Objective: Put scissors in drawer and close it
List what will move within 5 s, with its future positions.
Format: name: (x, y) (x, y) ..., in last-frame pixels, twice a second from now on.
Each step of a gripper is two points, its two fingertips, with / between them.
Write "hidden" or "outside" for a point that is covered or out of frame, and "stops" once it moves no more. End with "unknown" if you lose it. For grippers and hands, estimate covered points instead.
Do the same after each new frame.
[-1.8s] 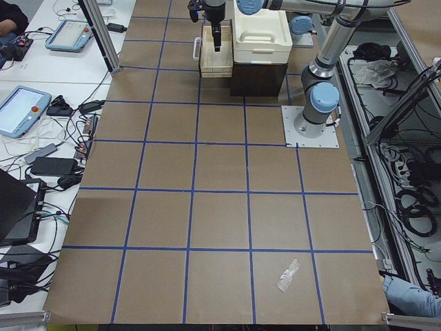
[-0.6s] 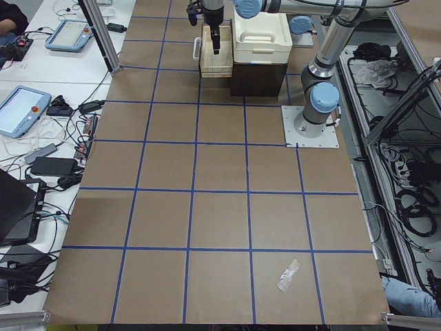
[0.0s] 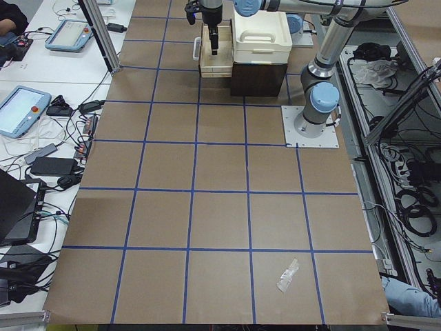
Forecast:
robot's left gripper: (215, 55)/(213, 41) (213, 56)/(212, 42) (213, 57)/(211, 43) (213, 57)/(212, 43) (212, 57)/(211, 43) (209, 56)/(208, 42) (209, 56)/(208, 42) (208, 56)/(207, 42) (206, 58)/(204, 43) (206, 58)/(204, 44) (210, 57)/(209, 42)
robot's right gripper: outside outside outside (204, 2)/(216, 2) (202, 5)/(214, 5) (202, 7)/(212, 7) (203, 8)/(211, 8) stops

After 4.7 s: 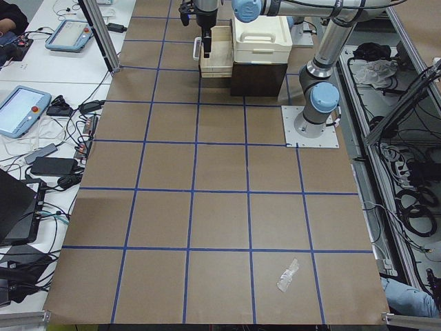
orange-handled scissors: hidden hidden hidden hidden hidden hidden (206, 29) (206, 38) (208, 41) (210, 44) (212, 46)
robot's right gripper: (205, 9)/(209, 9) (203, 6)/(207, 6) outside outside (194, 3)/(199, 3) (198, 16)/(204, 16) (204, 27)/(210, 27) (204, 35)/(210, 36) (207, 38)/(212, 39) (208, 40)/(213, 41) (212, 44)/(217, 44)

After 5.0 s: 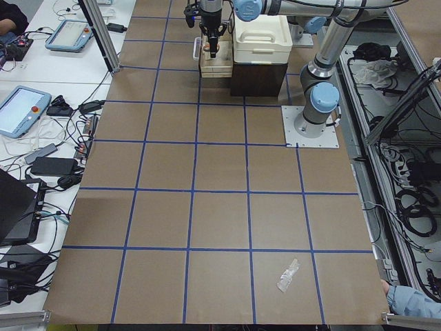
robot's left gripper: (214, 58)/(212, 44) (214, 60)/(212, 46) (214, 60)/(212, 46) (212, 60)/(211, 46) (210, 58)/(209, 44) (206, 62)/(204, 48) (192, 61)/(192, 47) (183, 55)/(182, 42) (183, 52)/(181, 40) (185, 54)/(183, 42) (188, 57)/(187, 46)
robot's right gripper: (211, 43)/(217, 44) (214, 47)/(220, 47) (216, 49)/(221, 49) (216, 50)/(222, 50) (211, 48)/(223, 47) (204, 37)/(219, 37) (199, 13)/(214, 11) outside outside outside outside

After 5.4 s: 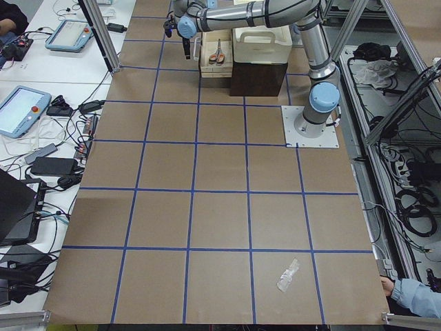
orange-handled scissors: (218, 53) (218, 53) (219, 53) (224, 53) (230, 53) hidden hidden hidden hidden hidden hidden
wooden drawer with white handle: (216, 50) (216, 50) (218, 50) (224, 50) (229, 50) (235, 50) (241, 50) (246, 50) stops
robot's left gripper: (189, 59)/(188, 48) (190, 61)/(190, 50) (194, 61)/(194, 50) (200, 59)/(200, 48) (205, 57)/(204, 46) (212, 59)/(211, 48) (220, 59)/(218, 48) (225, 58)/(223, 48) (220, 58)/(218, 47) (207, 52)/(206, 41) (209, 41)/(209, 29)

